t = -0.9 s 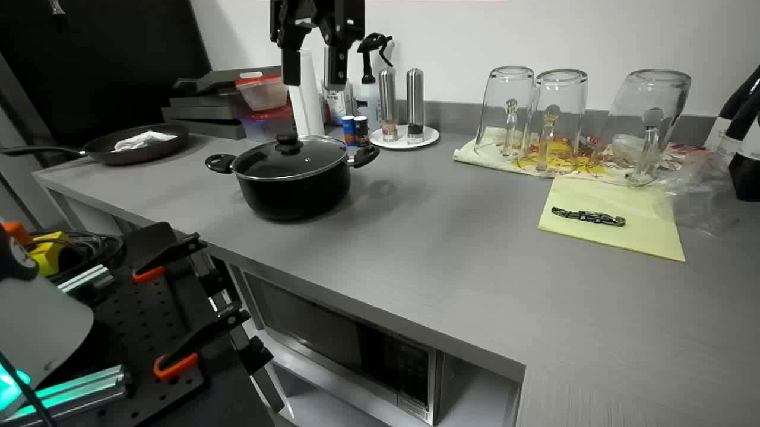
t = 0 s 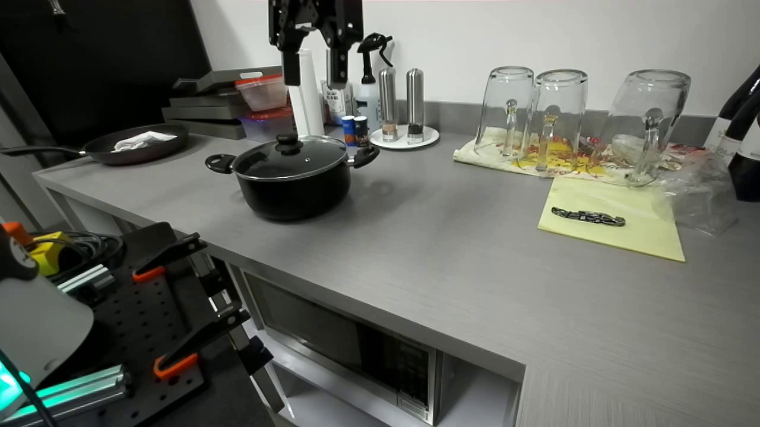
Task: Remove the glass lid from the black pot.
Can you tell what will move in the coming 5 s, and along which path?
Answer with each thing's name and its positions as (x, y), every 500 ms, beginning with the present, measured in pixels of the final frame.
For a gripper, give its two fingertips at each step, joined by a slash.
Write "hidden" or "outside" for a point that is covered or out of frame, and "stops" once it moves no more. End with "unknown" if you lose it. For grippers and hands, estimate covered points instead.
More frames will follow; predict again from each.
glass lid with black knob: (290, 157) (290, 157) (290, 157) (290, 157) (290, 157) (290, 157) (289, 157) (288, 155) (299, 132) (345, 113) (400, 139)
gripper: (338, 91)/(296, 89) (336, 96)/(293, 94) (320, 116)/(279, 113) (312, 134)/(272, 132) (306, 135)/(266, 135) (303, 138)/(263, 138) (298, 141)/(272, 142) (297, 141)/(276, 141) (303, 113)/(282, 113) (350, 92)/(328, 92) (411, 115)/(388, 110)

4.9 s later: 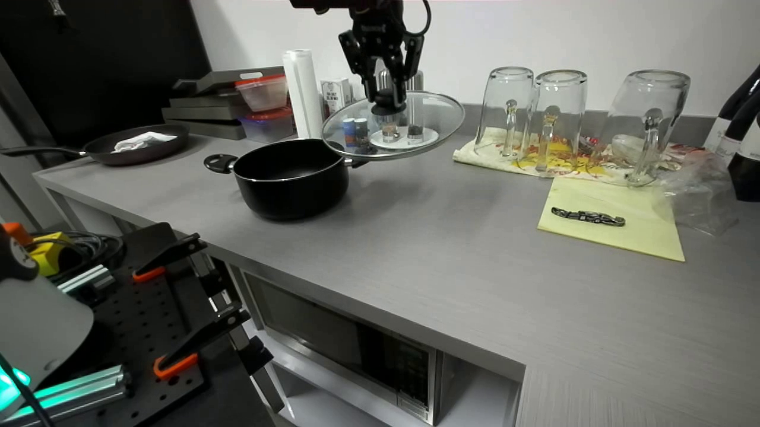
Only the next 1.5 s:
glass lid with black knob: (393, 125) (421, 179) (414, 220) (413, 232)
gripper: (398, 104)/(374, 101) (429, 160)/(408, 151) (419, 207)/(401, 196) (417, 218)/(400, 208)

